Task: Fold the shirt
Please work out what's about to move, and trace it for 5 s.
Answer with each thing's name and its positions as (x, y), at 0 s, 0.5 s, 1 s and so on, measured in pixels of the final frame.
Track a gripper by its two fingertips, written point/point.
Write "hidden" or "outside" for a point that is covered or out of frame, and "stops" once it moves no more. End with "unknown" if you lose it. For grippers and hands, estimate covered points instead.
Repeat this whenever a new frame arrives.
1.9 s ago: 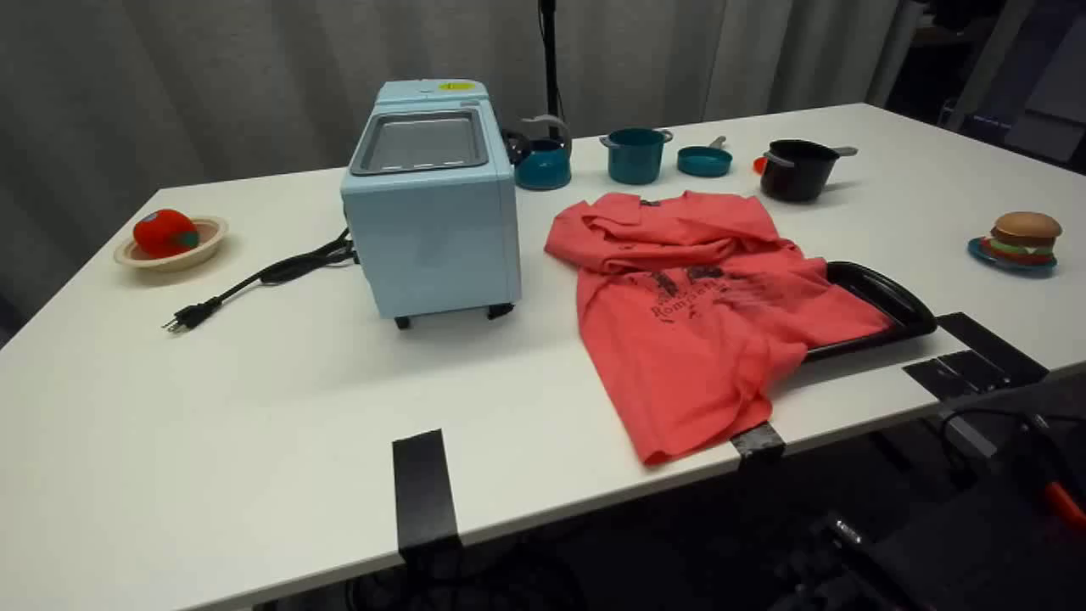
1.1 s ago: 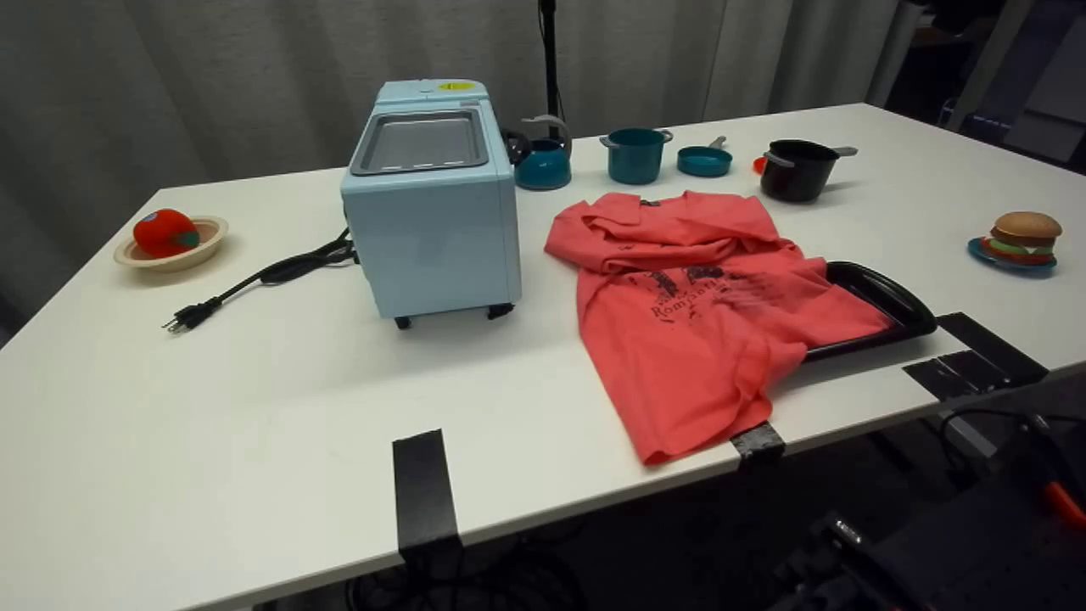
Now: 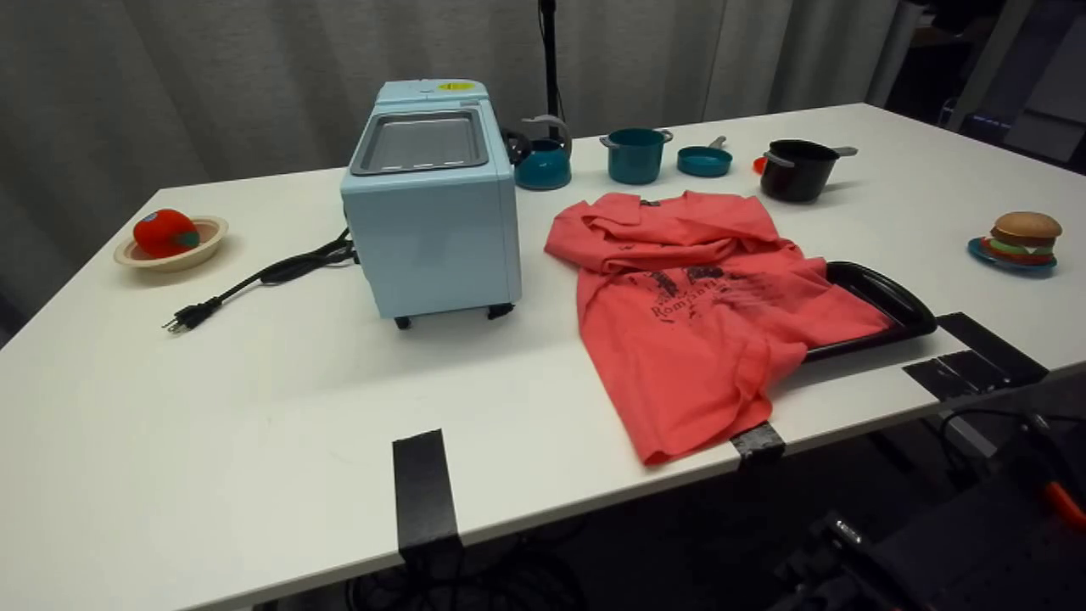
gripper: (951, 28)/(918, 3) (935, 61)/(900, 42) (849, 173)/(821, 177) (799, 215)/(772, 228) (794, 231)/(768, 248) (763, 296)/(744, 326) (719, 353)/(704, 396) (678, 386)/(665, 436) (665, 401)/(652, 442) (642, 411)/(637, 425) (631, 369)/(631, 369)

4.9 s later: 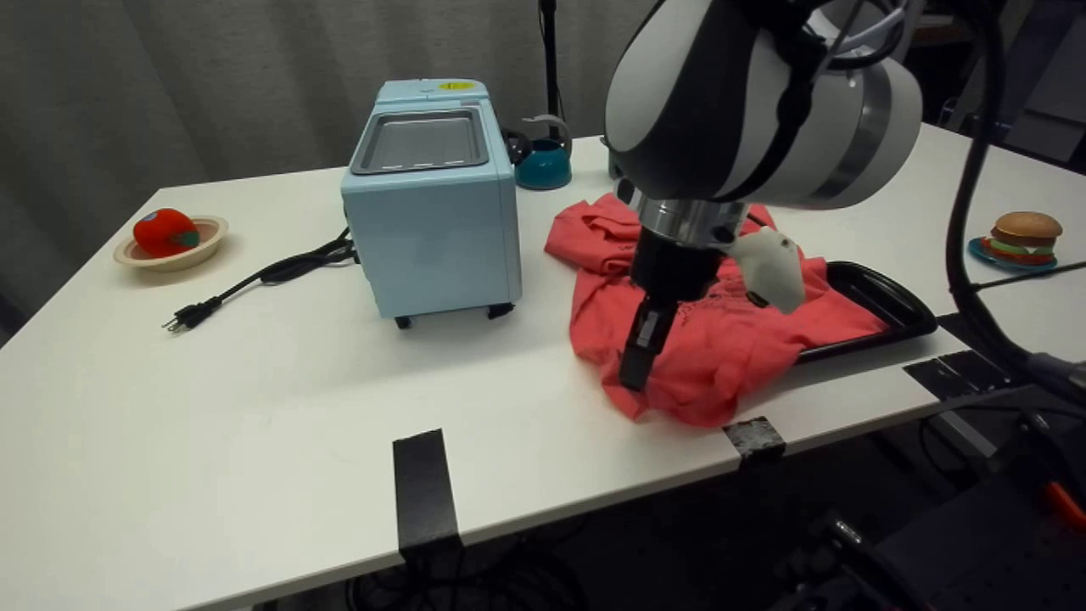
red t-shirt: (696, 300) (700, 276) (688, 251) (676, 233) (677, 235) (681, 243) stops
gripper: (632, 389)/(630, 394) (639, 282)/(639, 282) (621, 180)/(621, 180) (630, 125)/(630, 126) (634, 101)/(618, 122) (649, 113)/(617, 144) (704, 112)/(666, 136) (770, 147)/(731, 166) (814, 197)/(776, 215) (822, 231)/(784, 245) (813, 264)/(778, 278)

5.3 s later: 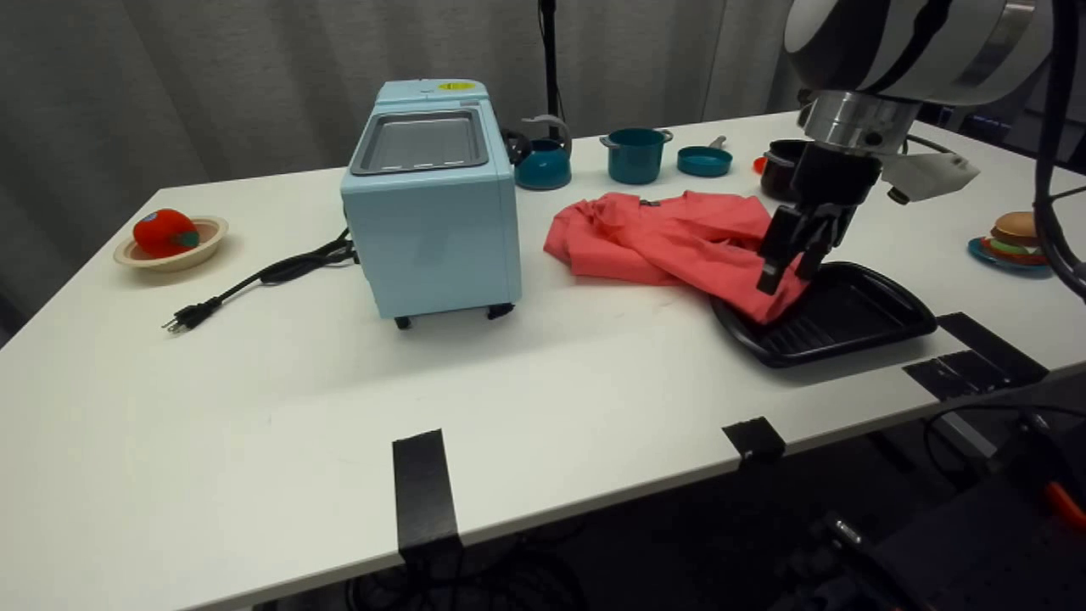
gripper: (803, 279)/(768, 293) (774, 293)/(741, 306) (756, 297)/(742, 303) (739, 285)/(738, 286) (729, 224)/(727, 225) (747, 170)/(745, 171) (761, 136)/(752, 146) (767, 98)/(738, 131) (738, 91)/(695, 119) (731, 44)/(676, 57) outside

